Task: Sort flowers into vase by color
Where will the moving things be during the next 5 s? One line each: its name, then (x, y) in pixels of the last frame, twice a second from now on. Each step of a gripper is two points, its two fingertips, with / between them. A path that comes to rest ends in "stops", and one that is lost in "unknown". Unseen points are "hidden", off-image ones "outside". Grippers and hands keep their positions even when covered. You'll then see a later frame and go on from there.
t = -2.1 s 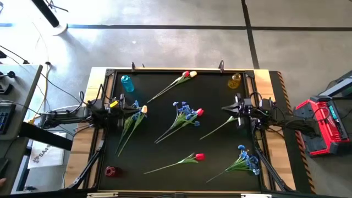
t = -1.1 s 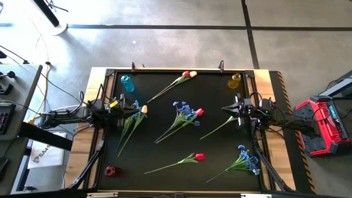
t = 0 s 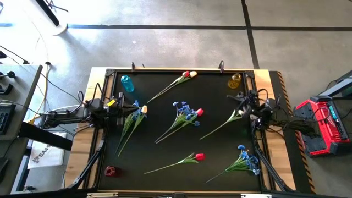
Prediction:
left gripper: (139, 109)/(139, 107) (135, 105)/(135, 104) (139, 107)/(139, 106) (143, 110)/(143, 108) (146, 111)/(146, 108) (149, 112)/(149, 108) stops
right gripper: (227, 96)/(227, 97) (224, 97)/(224, 98) (220, 91)/(220, 92) (216, 93)/(217, 97) (212, 101)/(216, 110) (209, 110)/(216, 123) (215, 116)/(224, 128) (220, 117)/(230, 127) (223, 118)/(231, 126) (224, 119)/(229, 124) (225, 119)/(227, 121)

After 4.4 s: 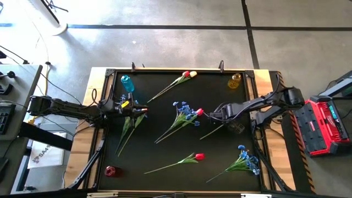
white tulip: (227, 122) (225, 121) (223, 109) (223, 91) (234, 74) (243, 64) (248, 58) (251, 56) (249, 61) stops
right gripper: (224, 119)/(229, 124) (225, 119)/(228, 122) (222, 109)/(224, 110) (222, 92)/(224, 93) (232, 75)/(234, 76) (242, 63)/(244, 65) (247, 58)/(249, 59) (249, 56)/(252, 58) (247, 61)/(250, 63) (244, 65)/(248, 68) (232, 62)/(242, 73)

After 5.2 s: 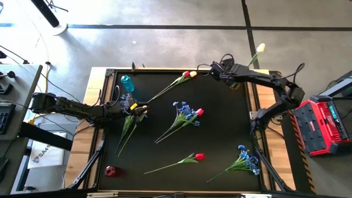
left gripper: (150, 107)/(149, 103) (150, 103)/(149, 99) (161, 98)/(159, 92) (171, 92)/(166, 86) (172, 90)/(168, 83) (170, 88)/(169, 86) (168, 86)/(167, 84) (167, 90)/(165, 85) stops
right gripper: (228, 62)/(238, 74) (194, 91)/(203, 102) (194, 103)/(202, 114) (194, 108)/(201, 118) (195, 108)/(202, 118) stops

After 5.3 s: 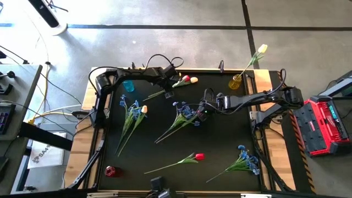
left gripper: (168, 90)/(167, 87) (170, 88)/(168, 86) (172, 91)/(170, 87) (174, 93)/(171, 86) (173, 92)/(172, 89) (173, 89)/(172, 86) (169, 88)/(168, 86) (167, 90)/(165, 86) (167, 92)/(164, 87) (167, 92)/(165, 87) (165, 90)/(164, 88)
right gripper: (196, 111)/(203, 121) (199, 111)/(206, 122) stops

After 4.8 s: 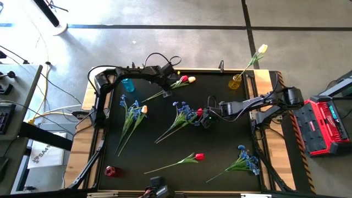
cream tulip: (172, 88) (171, 84) (169, 84) (167, 95) (167, 95) (167, 95) (169, 91) (180, 100) (180, 101) (180, 100) (181, 96)
red tulip: (168, 88) (167, 85) (165, 85) (162, 95) (162, 95) (162, 93) (163, 89) (163, 94) stops
left gripper: (166, 91)/(165, 89) (163, 89)/(162, 86) (161, 89)/(159, 86) (158, 99)/(155, 93) (159, 101)/(156, 94) (159, 97)/(158, 95) (163, 93)/(162, 91) (170, 97)/(167, 90) (164, 105)/(161, 98) (167, 106)/(165, 100) (168, 100)/(168, 98)
right gripper: (202, 113)/(208, 125) (200, 110)/(199, 124) (198, 107)/(192, 123) (200, 107)/(194, 123) (201, 108)/(195, 124) (202, 110)/(196, 125) (201, 109)/(194, 122) (196, 109)/(189, 122) (197, 114)/(191, 127) (199, 117)/(192, 130) (201, 116)/(194, 128)

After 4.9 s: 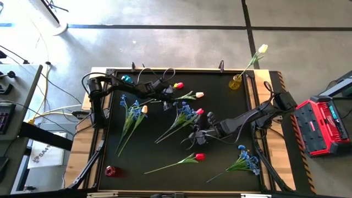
cream tulip: (180, 98) (186, 91) (193, 92) (190, 98) (185, 103) (188, 102) (201, 93) (215, 84) (228, 76) (238, 69) (246, 63)
left gripper: (168, 102)/(167, 100) (175, 96)/(175, 94) (185, 97)/(185, 94) (186, 101)/(185, 99) (182, 105)/(182, 103) (181, 108)/(181, 105) stops
right gripper: (200, 117)/(193, 129) (205, 114)/(197, 126) (206, 114)/(199, 127) (203, 113)/(197, 126) (199, 108)/(193, 122) (200, 102)/(195, 114) (209, 92)/(207, 100) (218, 82)/(218, 87) (227, 74)/(229, 76) (236, 69)/(238, 71) (244, 65)/(245, 67)

